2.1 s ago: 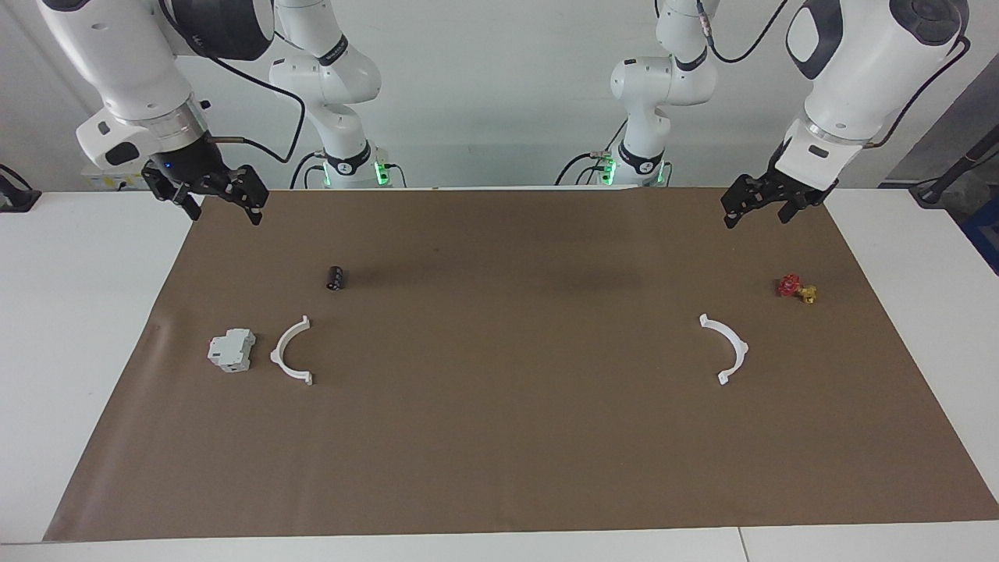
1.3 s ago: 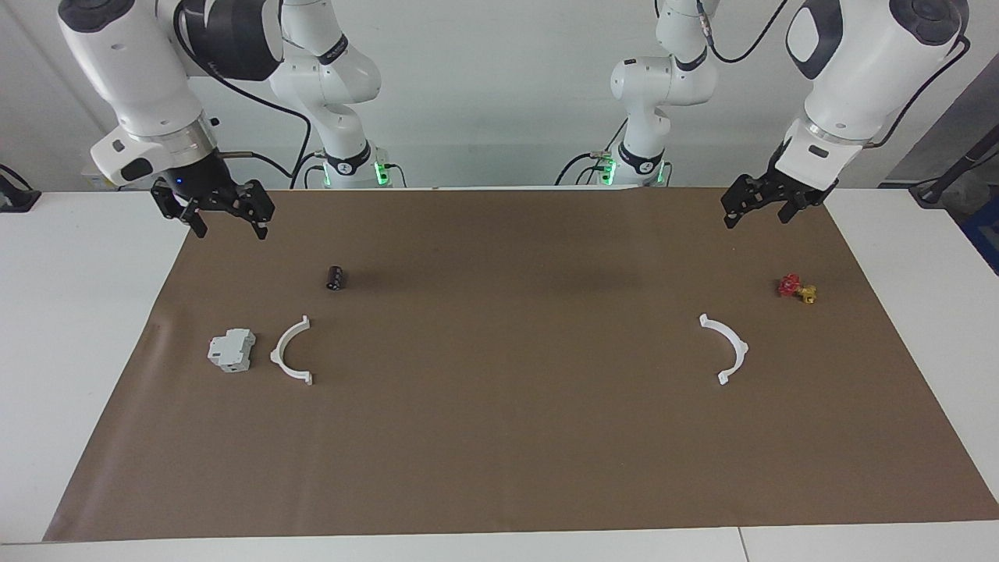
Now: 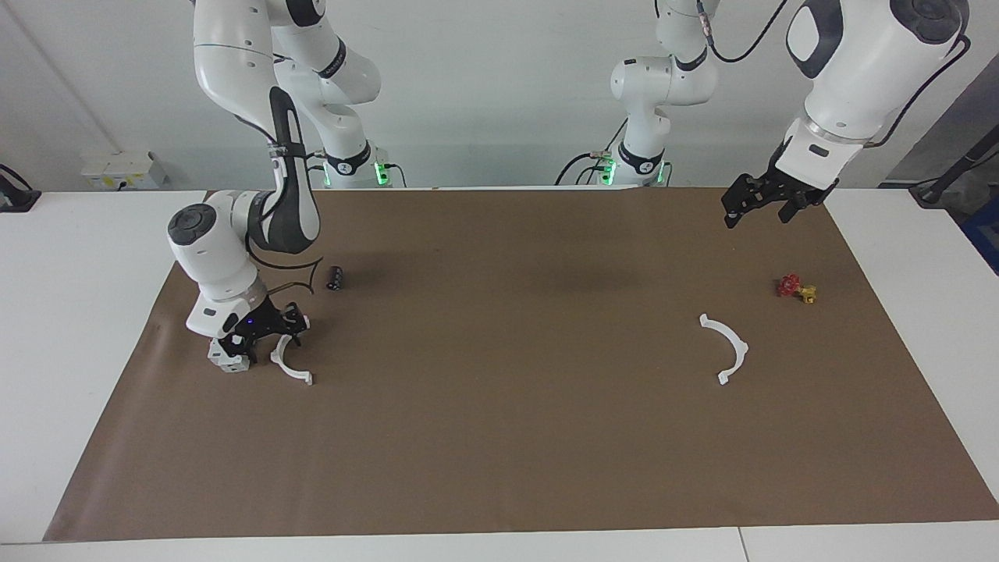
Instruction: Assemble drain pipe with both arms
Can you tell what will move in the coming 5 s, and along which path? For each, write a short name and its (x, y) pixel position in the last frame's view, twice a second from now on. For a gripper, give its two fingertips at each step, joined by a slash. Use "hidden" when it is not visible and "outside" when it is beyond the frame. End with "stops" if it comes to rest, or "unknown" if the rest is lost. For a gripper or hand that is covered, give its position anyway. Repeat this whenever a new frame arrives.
white half-ring pipe clamp: (289, 350) (289, 350) (311, 346) (393, 340) (479, 336) (493, 340) stops
robot's left gripper: (736, 222)/(785, 216) (736, 222)/(785, 216) (736, 222)/(785, 216) (736, 222)/(786, 216) (736, 222)/(786, 216) (736, 222)/(786, 216) (736, 222)/(786, 216) (737, 221)/(787, 216) (723, 301)/(765, 294) (717, 333)/(753, 323) (711, 337)/(745, 328)
robot's right gripper: (254, 359)/(295, 344) (266, 360)/(289, 351) (283, 360)/(293, 358) (380, 341)/(390, 341) (467, 340)/(476, 340) (474, 346)/(484, 346) (472, 346)/(484, 346) (432, 342)/(477, 343) (306, 312)/(355, 316) (232, 278)/(282, 282) (184, 251)/(237, 253)

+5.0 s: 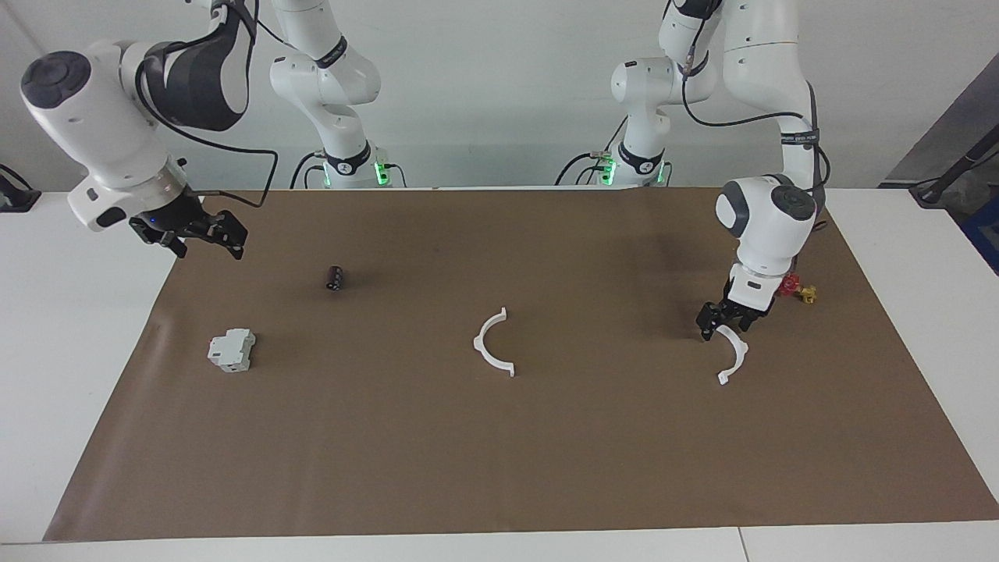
white half-ring pipe clamp: (727, 347) (724, 348) (700, 344) (580, 336) (553, 334) (549, 336) (542, 339) (535, 338) (528, 337) stops
robot's left gripper: (710, 337)/(745, 328) (722, 338)/(732, 335) (675, 338)/(678, 337) (569, 325)/(572, 324) (547, 324)/(549, 322) (547, 323)/(549, 322) (542, 324)/(544, 322) (530, 320)/(532, 318) (527, 322)/(529, 320) stops
robot's right gripper: (184, 253)/(236, 255) (240, 238)/(293, 242) (196, 197)/(253, 201) stops

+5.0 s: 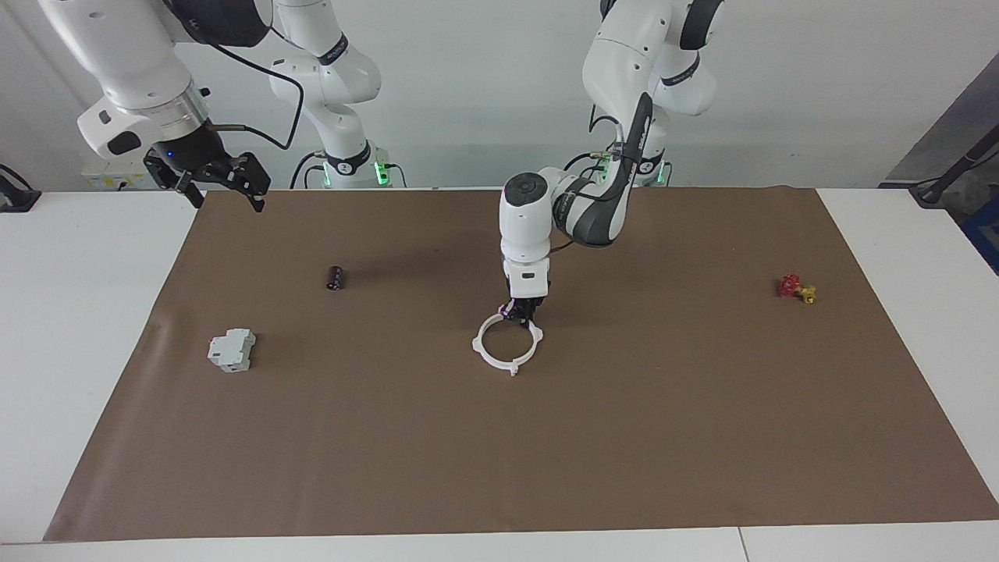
robot's left gripper: (525, 326)/(527, 324) (523, 327)/(525, 326) (515, 336)/(530, 322) (555, 325)/(583, 297) (698, 240)/(744, 225) (754, 226)/(806, 225) (759, 223)/(816, 223) (731, 221)/(787, 222) (724, 216)/(780, 218) (720, 208)/(776, 210) (715, 202)/(770, 203)

